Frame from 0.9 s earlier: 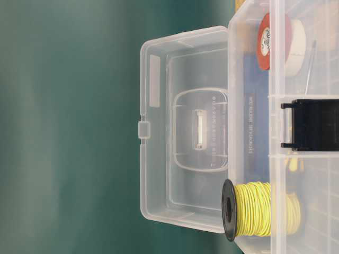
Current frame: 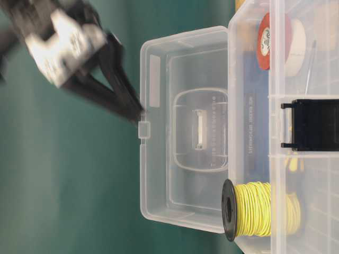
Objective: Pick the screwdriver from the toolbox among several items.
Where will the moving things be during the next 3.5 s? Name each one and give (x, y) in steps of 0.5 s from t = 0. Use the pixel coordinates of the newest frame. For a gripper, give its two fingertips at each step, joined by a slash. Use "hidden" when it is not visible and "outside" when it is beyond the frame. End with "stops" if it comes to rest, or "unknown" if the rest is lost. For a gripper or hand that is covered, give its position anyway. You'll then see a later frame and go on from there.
yellow and black screwdriver: (301, 124) (301, 124) (302, 124) (307, 130) (319, 163) (331, 196) hidden hidden
black and white robot gripper: (145, 113)/(137, 125) (237, 145)/(236, 154) (297, 159)/(299, 167) (300, 152)/(303, 158) (314, 171)/(319, 182) (328, 190)/(335, 206) outside (278, 184)/(274, 193)

